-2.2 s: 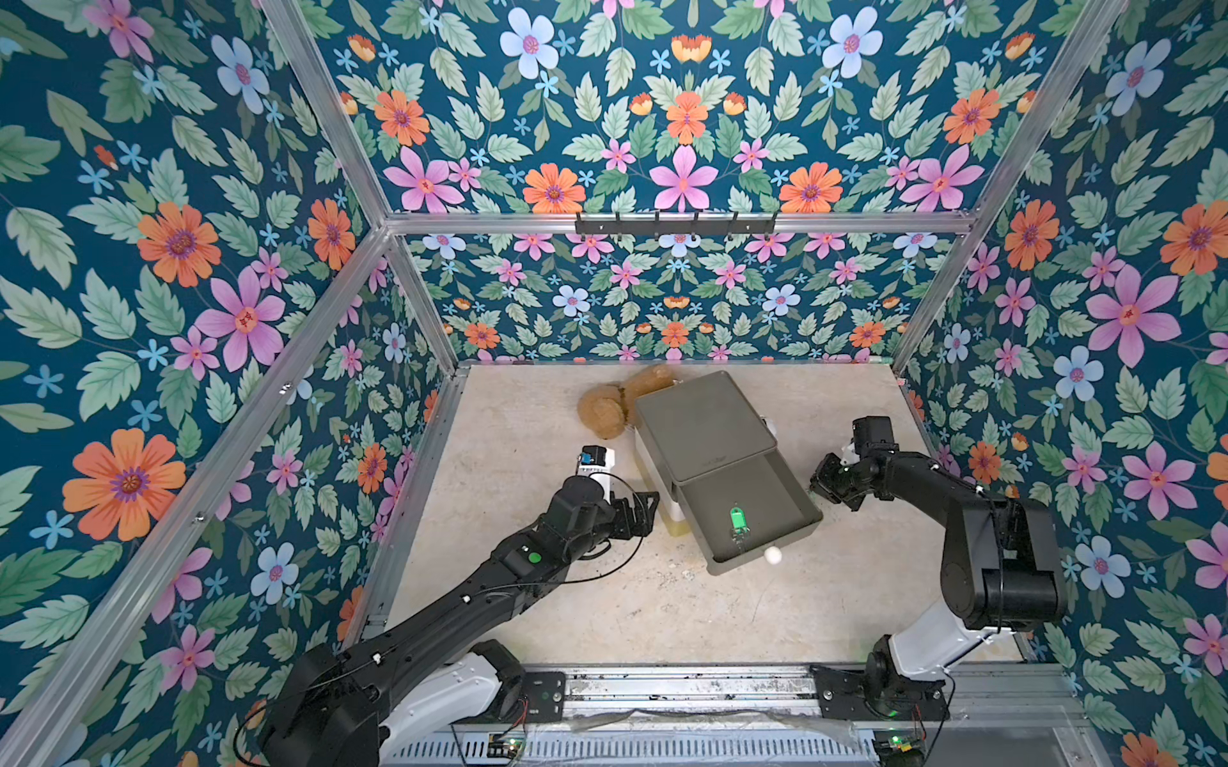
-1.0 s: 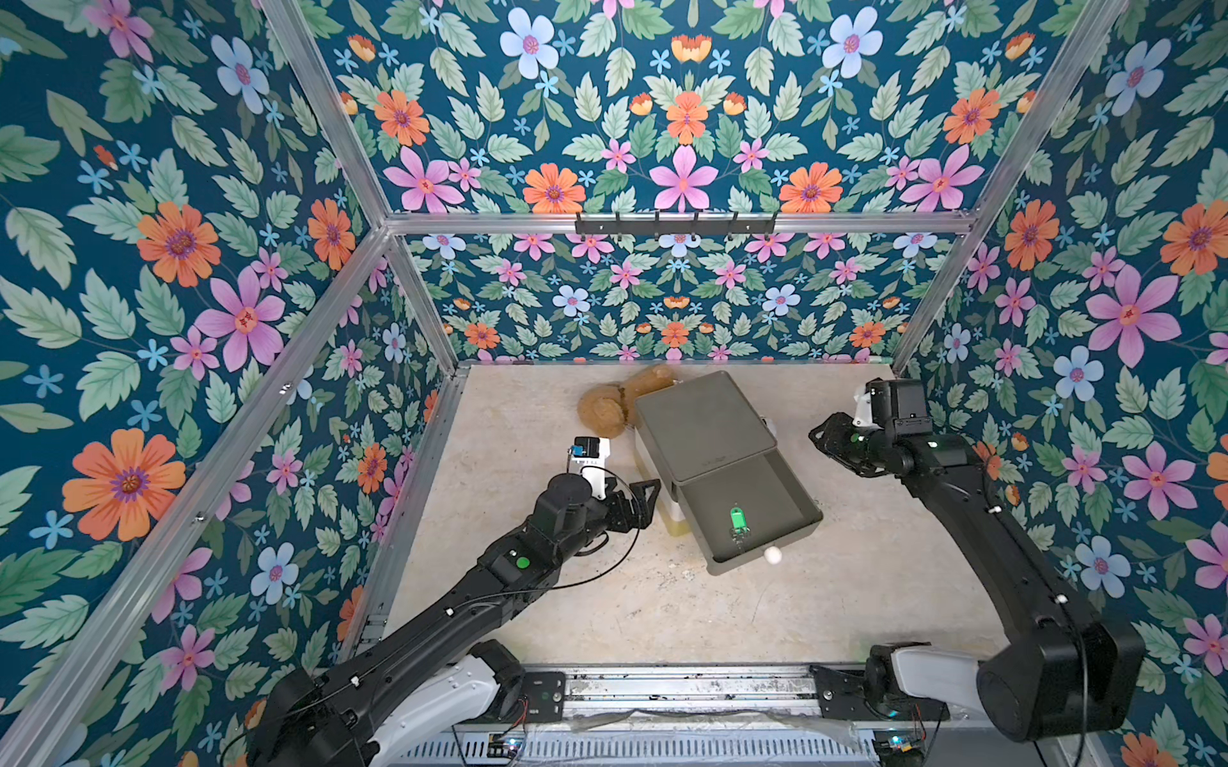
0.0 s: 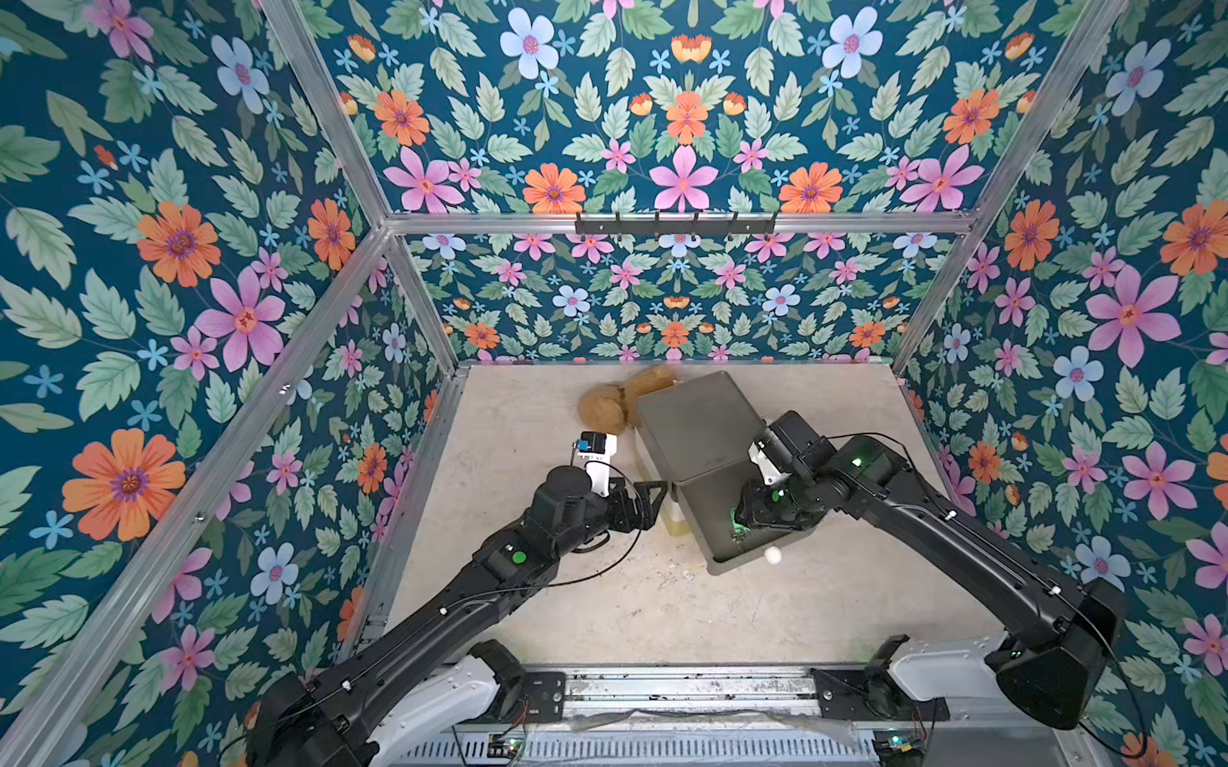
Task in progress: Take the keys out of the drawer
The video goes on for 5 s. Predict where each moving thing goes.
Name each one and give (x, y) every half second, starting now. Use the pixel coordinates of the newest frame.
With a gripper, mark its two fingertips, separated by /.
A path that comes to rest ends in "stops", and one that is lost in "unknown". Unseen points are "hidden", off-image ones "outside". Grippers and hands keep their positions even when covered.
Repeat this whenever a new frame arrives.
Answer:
key with green tag: (739, 522) (739, 522) hidden (743, 506) (741, 501) (741, 499) (741, 498) (741, 491) (774, 468) (813, 458) (843, 481)
right gripper: (735, 518)/(748, 529) (734, 521)/(747, 532) (735, 523)/(743, 527) (739, 502)/(746, 506) (741, 500)/(748, 505) (743, 499)/(748, 505) (743, 500)/(749, 505) (744, 493)/(750, 499) (779, 466)/(784, 472) (817, 453)/(821, 459) (844, 472)/(850, 478)

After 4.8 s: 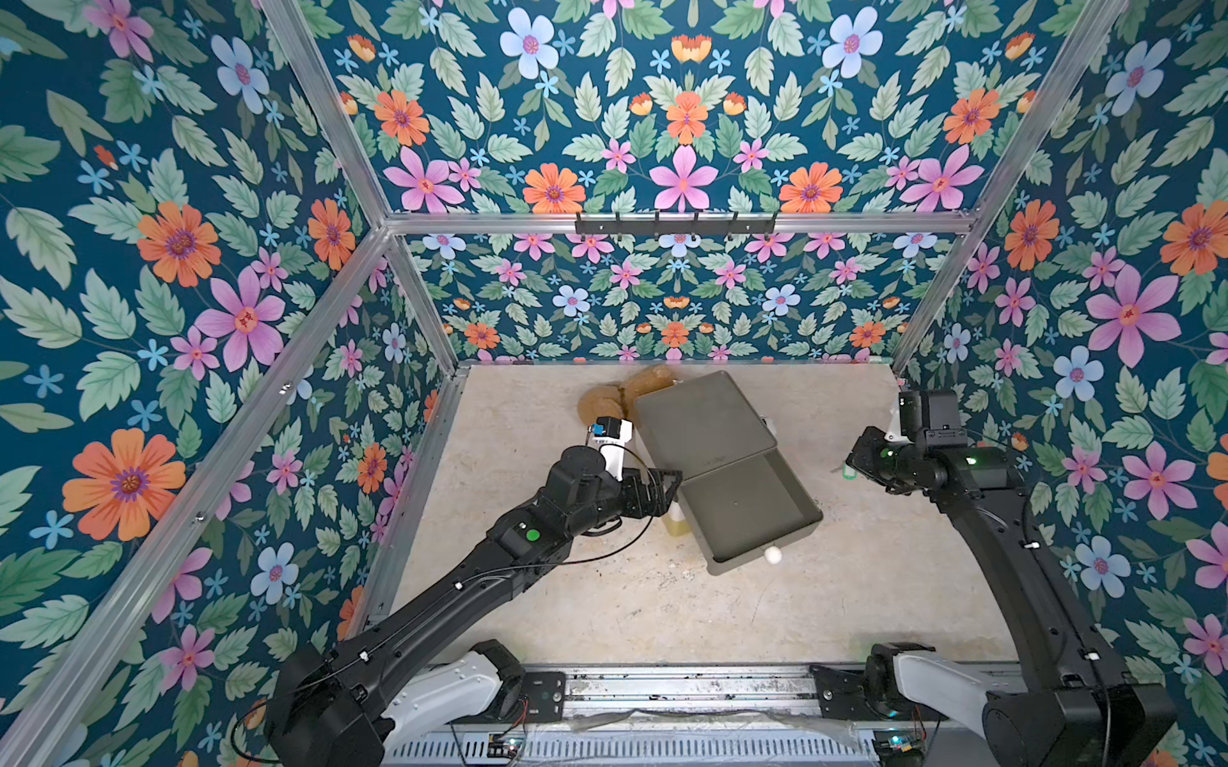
key with green tag: (846, 470) (837, 502) (831, 508) (829, 510) (827, 510) (827, 510) (825, 514) (825, 514) (825, 514) (825, 514) hidden
left gripper: (681, 472)/(668, 508) (677, 485)/(666, 518) (674, 492)/(661, 525) (673, 497)/(660, 529) (673, 499)/(660, 529) (673, 499)/(660, 529) (668, 495)/(657, 529) (665, 489)/(653, 525) (671, 474)/(659, 512) (692, 447)/(678, 482) (719, 416)/(704, 443)
right gripper: (846, 462)/(852, 468) (840, 493)/(846, 499) (829, 503)/(835, 509) (825, 504)/(831, 510) (825, 495)/(838, 512) (825, 495)/(840, 514) (824, 490)/(843, 509) (820, 466)/(842, 492) (811, 449)/(830, 480) (797, 470)/(814, 497) (781, 520)/(800, 539)

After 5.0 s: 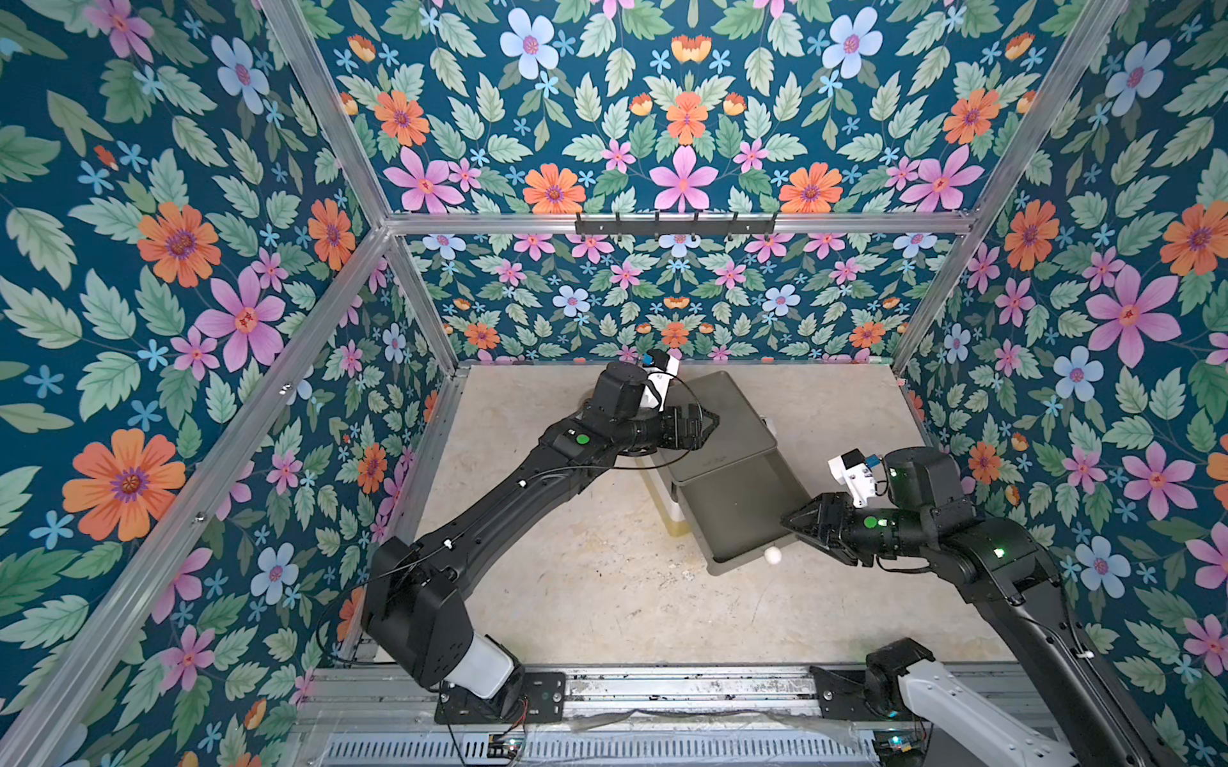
olive drawer with white knob: (748, 508) (748, 508) (746, 503) (738, 488) (728, 474) (720, 462) (714, 452) stops
right gripper: (781, 520)/(800, 539) (794, 544)/(810, 557) (788, 539)/(802, 554) (776, 519)/(790, 537) (765, 505)/(779, 523) (757, 491)/(770, 509) (750, 481)/(763, 498) (744, 474)/(758, 491) (744, 482)/(758, 500) (747, 497)/(760, 517) (745, 507)/(758, 527)

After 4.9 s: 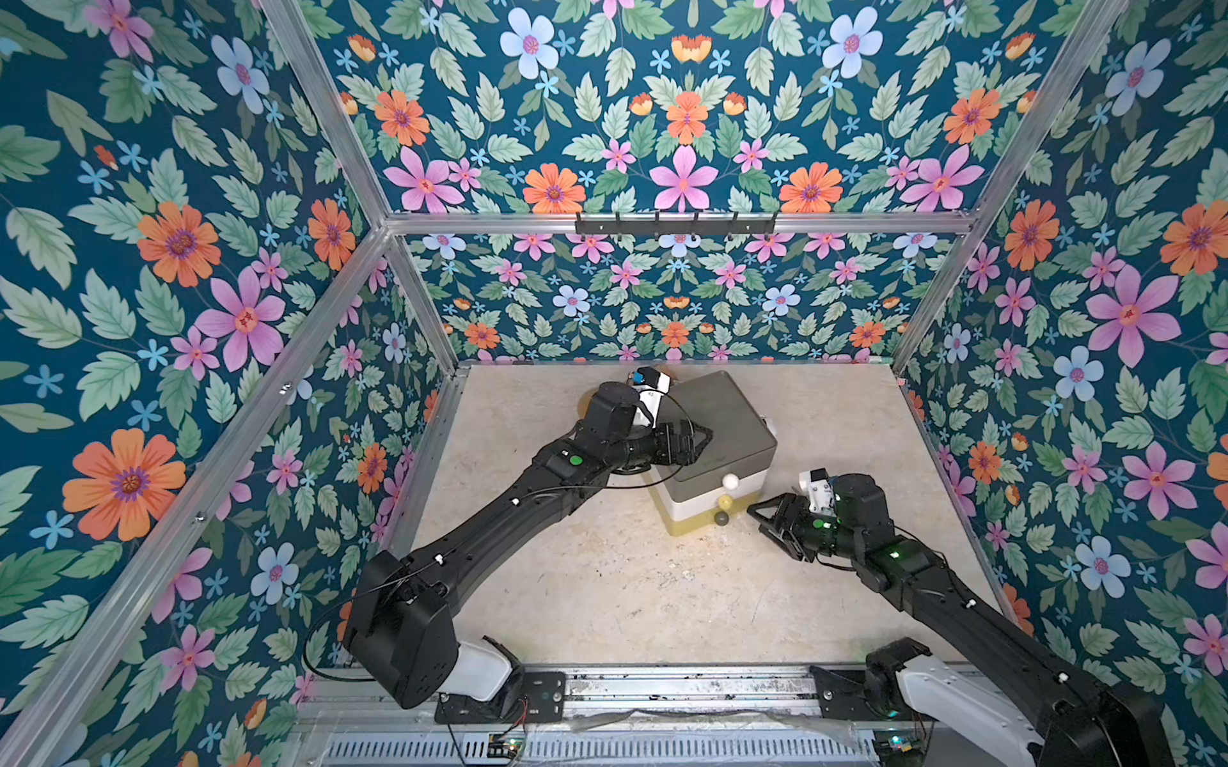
white drawer with yellow knob: (708, 472) (708, 472) (708, 472) (708, 472) (708, 472) (715, 482) (725, 496) (733, 509) (738, 517) stops
silver key with red tag: hidden hidden hidden hidden hidden (731, 491) (738, 503) (746, 516) (751, 525) stops
black-headed key with red tag: hidden hidden hidden hidden hidden (697, 504) (704, 513) (712, 527) (717, 537) stops
right gripper: (748, 508)/(762, 529) (736, 502)/(750, 522) (724, 496)/(737, 515) (721, 499)/(733, 514) (721, 499)/(731, 510) (729, 508)/(738, 521) (740, 526)/(748, 539) (751, 543)/(757, 554) (757, 552)/(763, 562) stops

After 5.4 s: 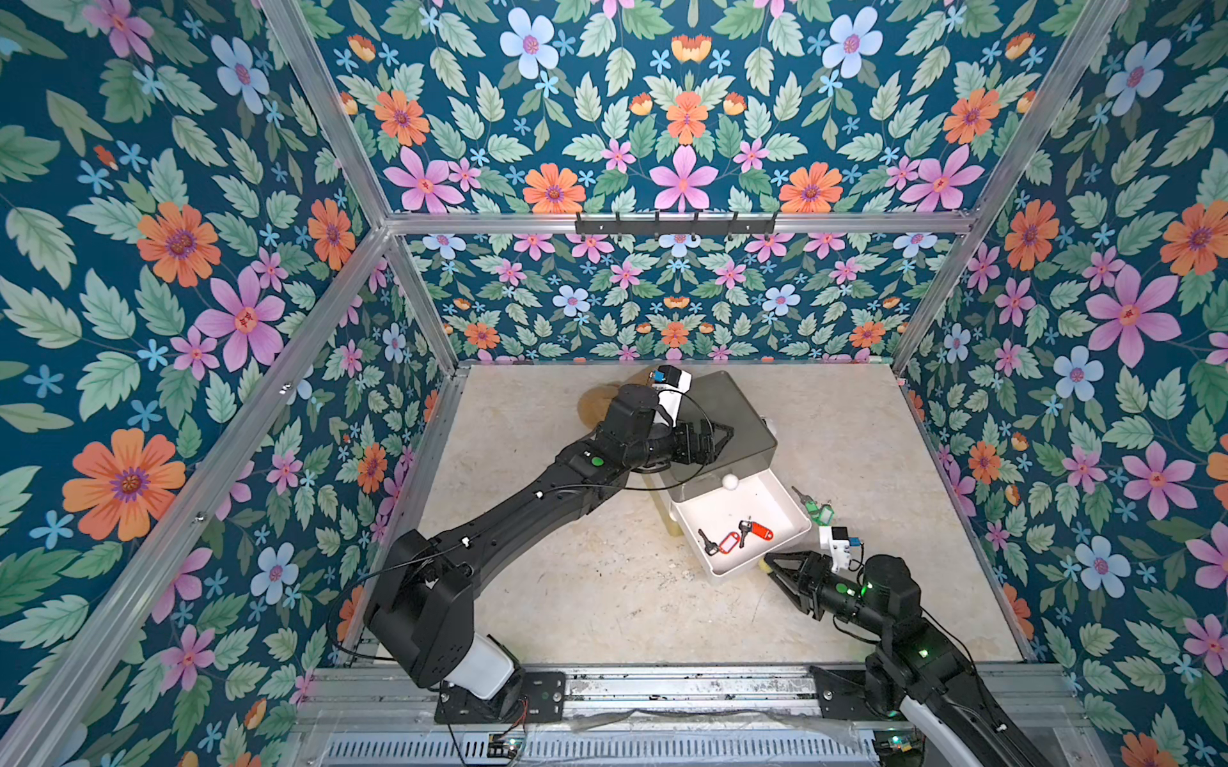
silver key with red tag: (756, 529) (756, 529) (756, 529) (756, 529) (756, 529) (756, 529) (756, 528) (756, 527) hidden (754, 502) hidden
left gripper: (733, 430)/(714, 456) (733, 430)/(714, 456) (733, 431)/(714, 458) (710, 425)/(694, 460) (679, 448)/(668, 485) (671, 460)/(660, 499) (670, 462)/(660, 500) (670, 463)/(660, 500) (670, 464)/(660, 502) (671, 464)/(660, 502) (682, 462)/(667, 501)
right gripper: (764, 556)/(771, 573) (769, 558)/(777, 579) (787, 550)/(800, 573) (771, 501)/(792, 521) (747, 508)/(766, 521) (743, 522)/(758, 533) (743, 522)/(757, 532) (743, 522)/(754, 530) (744, 522)/(752, 528) (753, 512)/(760, 517) (764, 493)/(770, 499)

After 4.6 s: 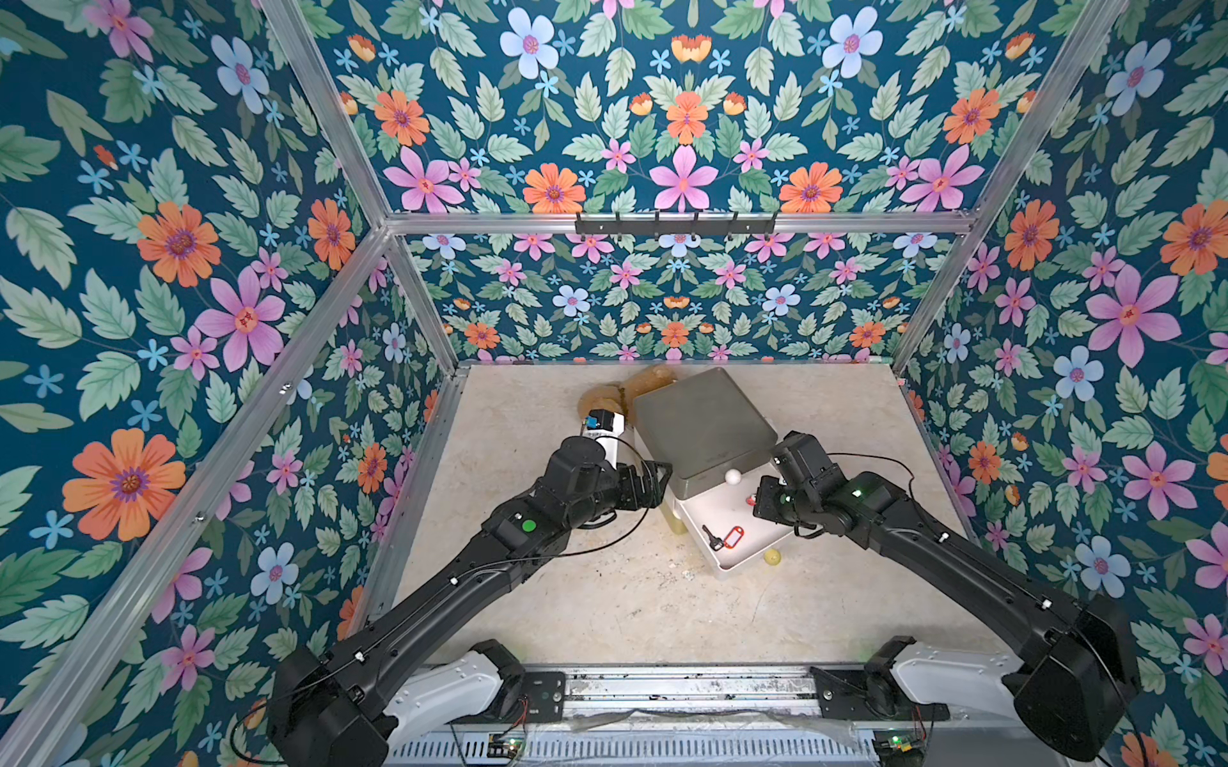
silver key with red tag: (754, 502) hidden hidden hidden hidden (831, 531) (839, 533) stops
left gripper: (672, 464)/(660, 502) (683, 462)/(668, 500) (706, 476)/(685, 510) (723, 491)/(702, 525) (725, 498)/(706, 531) (722, 499)/(703, 533) (720, 499)/(701, 533) (718, 499)/(700, 533) (718, 499)/(700, 533) (708, 499)/(693, 535) (691, 499)/(677, 538)
right gripper: (754, 510)/(762, 516) (766, 491)/(771, 497) (812, 472)/(817, 477) (846, 497)/(852, 502) (837, 518)/(843, 524) (830, 524)/(836, 530) (837, 532)/(842, 537) (835, 530)/(849, 545) (836, 522)/(851, 542) (833, 490)/(853, 513) (771, 494)/(791, 511)

